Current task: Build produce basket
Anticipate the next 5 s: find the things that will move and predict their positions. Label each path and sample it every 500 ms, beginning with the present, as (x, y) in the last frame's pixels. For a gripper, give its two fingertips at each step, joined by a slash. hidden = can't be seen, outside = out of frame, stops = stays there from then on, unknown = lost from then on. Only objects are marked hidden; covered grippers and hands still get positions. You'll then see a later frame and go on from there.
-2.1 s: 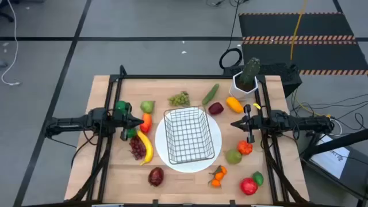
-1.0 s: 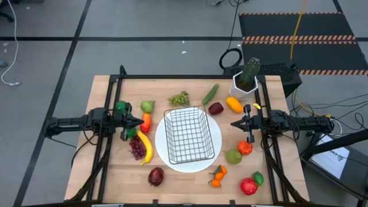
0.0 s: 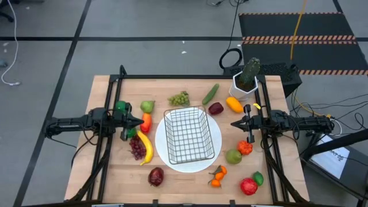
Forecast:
robot's left gripper: (144, 122)/(144, 123) (144, 122)/(144, 123) (144, 122)/(144, 123) (144, 122)/(144, 123) (144, 122)/(144, 123) (144, 122)/(144, 123) (144, 122)/(144, 123) (144, 122)/(144, 122) (137, 112)/(136, 113) (122, 88)/(122, 89) (136, 81)/(136, 82)
robot's right gripper: (230, 126)/(230, 126) (230, 126)/(230, 126) (230, 126)/(230, 126) (230, 126)/(230, 126) (233, 121)/(233, 121) (237, 105)/(237, 105) (230, 87)/(230, 87) (221, 83)/(221, 83) (218, 84)/(218, 84) (218, 82)/(218, 82) (220, 86)/(220, 86)

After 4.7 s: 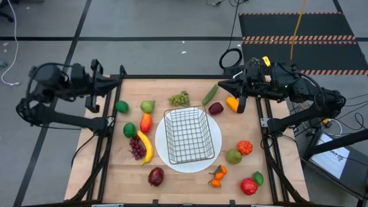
yellow mango: (234, 105) (234, 105) (234, 105) (234, 105) (234, 105) (234, 105) (234, 105) (233, 105) (231, 105) (229, 106) (228, 109)
robot's left gripper: (125, 81)/(125, 82) (143, 85)/(143, 86) (151, 85)/(151, 86) (154, 83)/(154, 84) (162, 88)/(162, 89) (169, 90)/(170, 90) (173, 90)/(174, 91) stops
robot's right gripper: (218, 84)/(218, 84) (223, 86)/(223, 86) (230, 94)/(230, 94) (234, 100)/(234, 100) (237, 112)/(239, 111) (239, 116)/(246, 113) (234, 112)/(243, 106) (233, 113)/(242, 106) (230, 113)/(237, 107) (230, 112)/(235, 108) (228, 116)/(233, 113)

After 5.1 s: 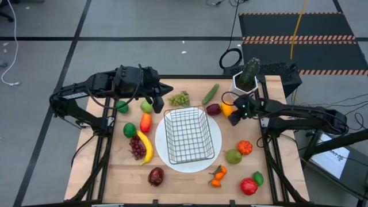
yellow mango: (228, 110) (223, 102) (219, 94) (236, 67) (233, 56) (238, 58) (247, 63) (251, 66) (248, 66) (240, 60) (230, 57)
robot's left gripper: (173, 88)/(173, 89) (173, 88)/(173, 89) (174, 95)/(174, 96) (171, 93)/(171, 93) (167, 92)/(167, 93) (162, 89)/(162, 90) (162, 85)/(162, 86) (161, 80)/(161, 81) (161, 80)/(161, 81) (161, 80)/(161, 81) (162, 86)/(162, 86)
robot's right gripper: (229, 116)/(233, 113) (226, 118)/(230, 116) (222, 100)/(222, 100) (238, 75)/(234, 74) (234, 69)/(230, 63) (229, 77)/(225, 69) (244, 84)/(240, 72) (255, 82)/(248, 72) (256, 79)/(245, 76) (248, 71)/(238, 71) (235, 67)/(227, 67)

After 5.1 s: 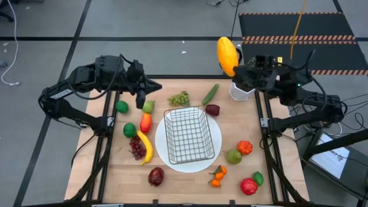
yellow mango: (228, 57) (224, 59) (224, 61) (220, 65) (212, 73) (210, 78) (207, 78) (194, 73) (176, 77) (181, 95) (187, 110)
robot's left gripper: (162, 87)/(162, 87) (162, 88)/(162, 89) (162, 88)/(162, 88) (164, 81)/(165, 82) (178, 66)/(180, 73) (205, 76)/(208, 86) (212, 74)/(214, 83) (204, 70)/(204, 79) (179, 74)/(181, 84) (183, 91)/(185, 102) (187, 109)/(189, 120)
robot's right gripper: (232, 68)/(226, 68) (225, 75)/(223, 68) (223, 78)/(223, 67) (222, 79)/(222, 69) (214, 88)/(213, 81) (214, 91)/(212, 84) (213, 93)/(211, 86) (213, 92)/(210, 83) (213, 83)/(215, 74) (213, 83)/(216, 74) (228, 84)/(231, 73)

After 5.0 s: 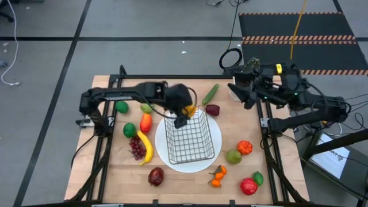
yellow mango: (187, 110) (187, 122) (185, 122) (184, 123) (184, 124) stops
robot's left gripper: (187, 109)/(189, 120) (188, 120)/(190, 129) (184, 118)/(187, 127) (183, 117)/(187, 127) (181, 117)/(186, 131) (177, 103)/(183, 112) (161, 93)/(165, 101) (145, 102)/(148, 110) (148, 115)/(150, 123) (152, 117)/(154, 124) (152, 114)/(155, 121)
robot's right gripper: (228, 84)/(231, 73) (239, 80)/(243, 69) (244, 82)/(248, 70) (253, 80)/(255, 68) (255, 83)/(255, 71) (248, 84)/(248, 75) (228, 86)/(229, 81) (212, 99)/(213, 92) (211, 111)/(214, 103) (226, 146)/(228, 139) (240, 158)/(241, 149)

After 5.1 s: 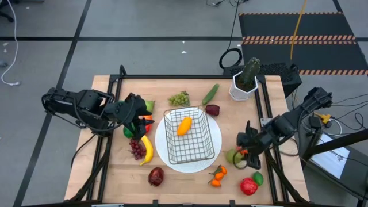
green pear: (233, 156) (233, 156) (233, 156) (233, 156) (233, 156) (228, 161) (222, 158) (217, 141) (212, 107) (209, 93) (208, 92)
robot's left gripper: (152, 114)/(155, 121) (152, 114)/(154, 122) (152, 115)/(155, 122) (154, 114)/(156, 122) (154, 114)/(156, 122) (154, 114)/(156, 122) (155, 111)/(157, 119) (155, 109)/(158, 116) (155, 109)/(158, 116) (155, 109)/(158, 116) (159, 109)/(161, 116)
robot's right gripper: (241, 160)/(241, 150) (241, 161)/(241, 152) (240, 160)/(240, 154) (241, 158)/(240, 155) (240, 157)/(240, 157) (236, 159)/(236, 159) (236, 157)/(236, 157) (230, 135)/(230, 135) (230, 107)/(230, 107) (232, 96)/(232, 96) (228, 99)/(228, 99)

